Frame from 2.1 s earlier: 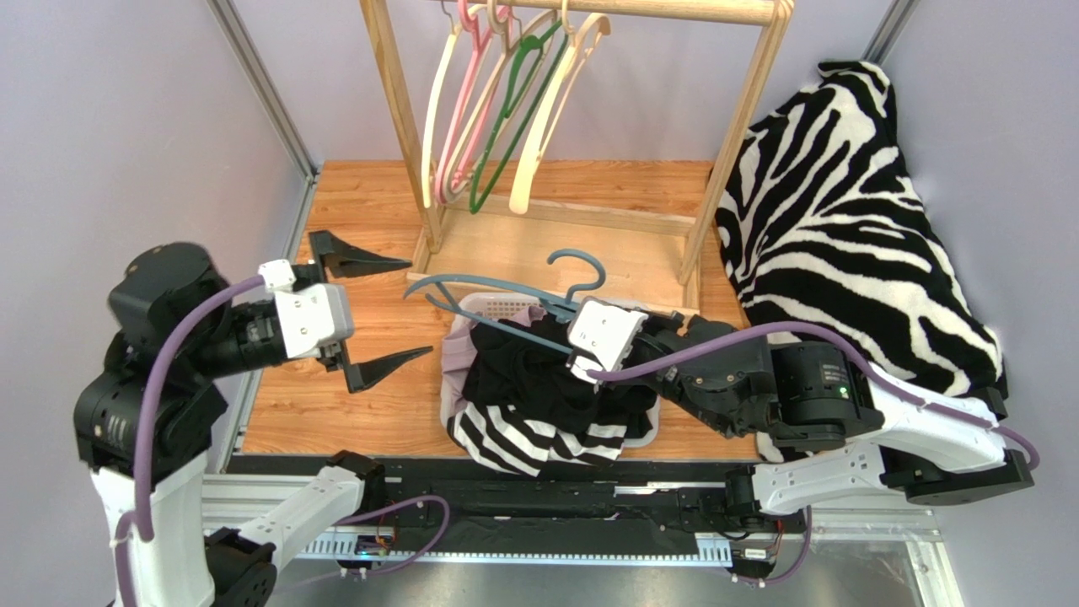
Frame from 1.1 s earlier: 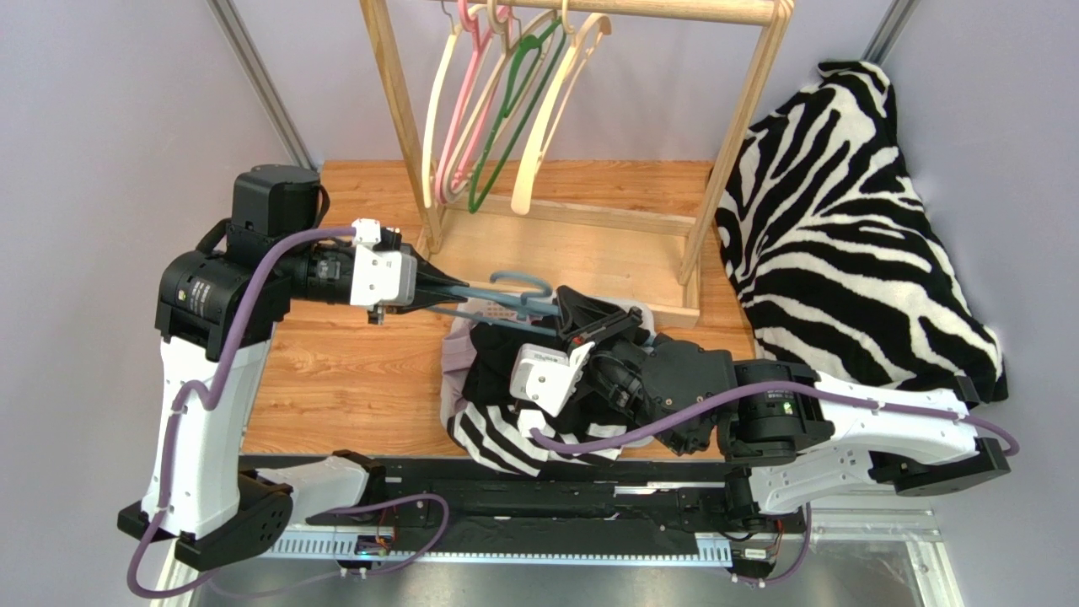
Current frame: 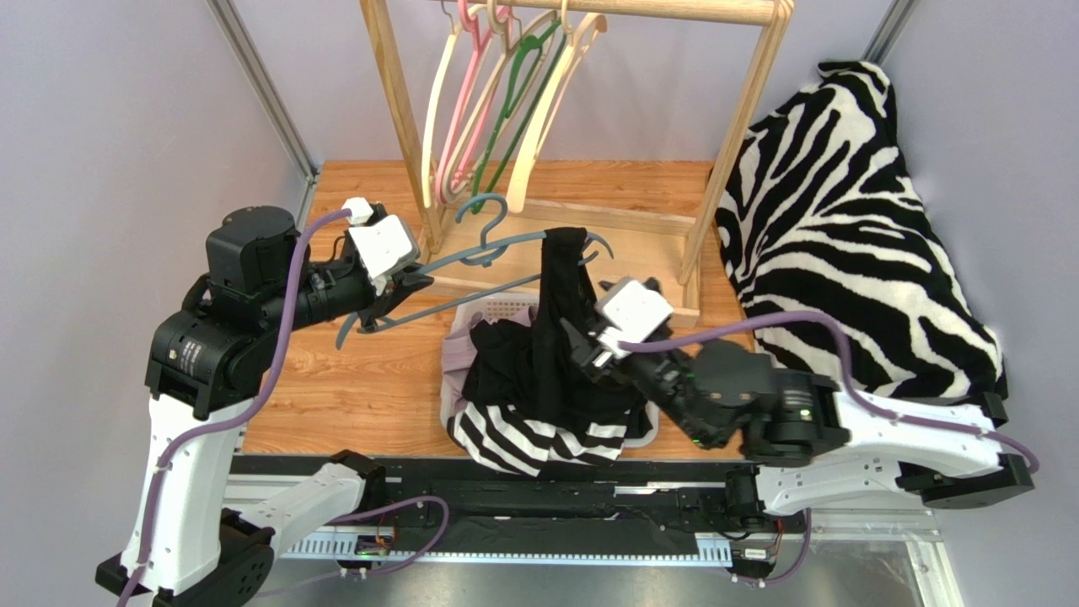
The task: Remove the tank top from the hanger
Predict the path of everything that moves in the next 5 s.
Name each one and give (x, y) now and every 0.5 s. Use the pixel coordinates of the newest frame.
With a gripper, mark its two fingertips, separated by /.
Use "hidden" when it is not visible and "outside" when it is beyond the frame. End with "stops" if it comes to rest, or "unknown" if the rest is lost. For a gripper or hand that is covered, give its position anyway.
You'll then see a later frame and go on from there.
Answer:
blue plastic hanger: (475, 270) (475, 276) (472, 279) (466, 273) (456, 229) (459, 231) (463, 242) (465, 256) (480, 298) (498, 351) (502, 346)
robot's left gripper: (429, 271)/(432, 277) (430, 279)/(432, 285) (428, 281)/(431, 287) (405, 277)/(408, 283) (398, 241)/(403, 246) (400, 246)/(404, 251) (403, 254)/(407, 260) (411, 261)/(414, 267) (428, 299)/(430, 305) (434, 343)/(435, 349) (442, 330)/(442, 337)
robot's right gripper: (560, 322)/(597, 290) (556, 283)/(565, 277) (623, 250)/(623, 250) (631, 276)/(631, 276) (545, 346)/(545, 346) (540, 391)/(540, 391) (531, 400)/(537, 397) (531, 382)/(567, 350) (549, 344)/(590, 277) (581, 245)/(623, 192) (583, 281)/(592, 235)

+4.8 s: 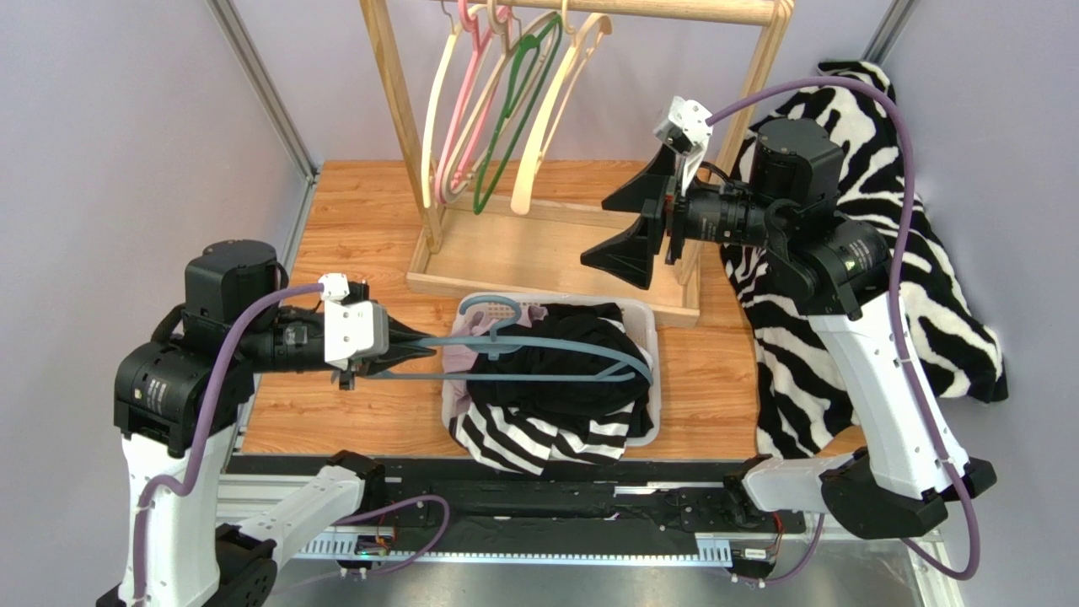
blue plastic hanger: (499, 351) (509, 334) (506, 309) (504, 304) (515, 298) (533, 308) (638, 223) (696, 200) (690, 132) (683, 94) (681, 82)
robot's left gripper: (436, 339)/(437, 346) (449, 317)/(449, 323) (451, 295)/(452, 302) (445, 287)/(445, 294) (457, 269)/(457, 276) (440, 254)/(448, 301) (361, 188)/(410, 247) (362, 203)/(410, 257) (365, 211)/(413, 264) stops
robot's right gripper: (581, 257)/(601, 211) (601, 317)/(597, 269) (608, 335)/(601, 296) (609, 333)/(607, 308) (588, 340)/(588, 336) (606, 357)/(606, 353) (697, 313)/(698, 308) (716, 265)/(720, 263) (702, 184)/(707, 183) (687, 137)/(692, 137) (676, 131)/(681, 131)

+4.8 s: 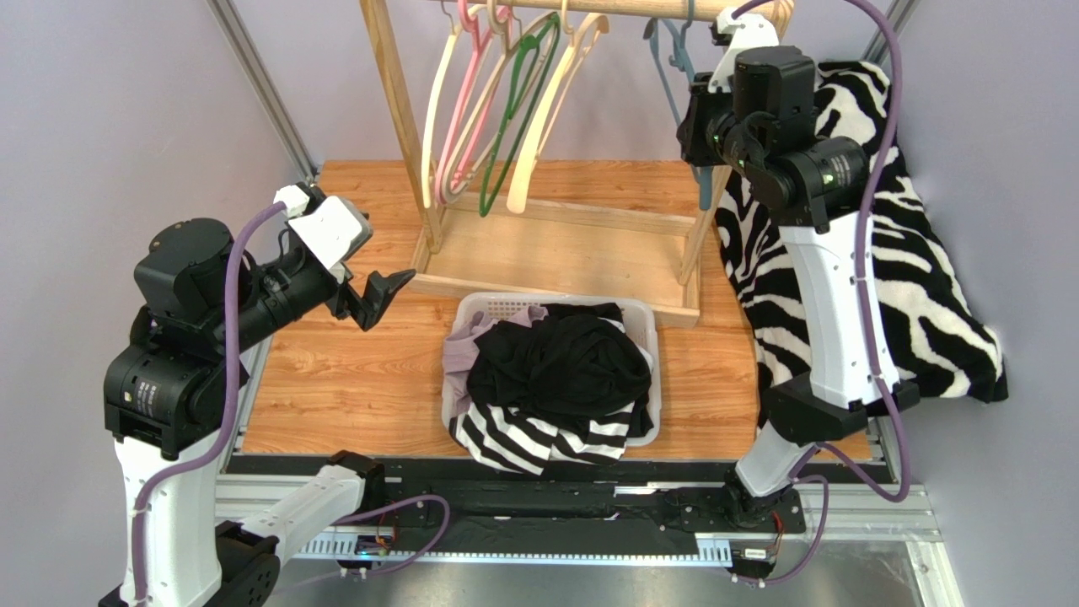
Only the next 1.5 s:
blue plastic hanger: (686, 88) (672, 74) (638, 58) (633, 68)
robot's right gripper: (682, 131)/(686, 132) (672, 118)/(676, 119) (617, 155)/(660, 155) (604, 235)/(660, 219)

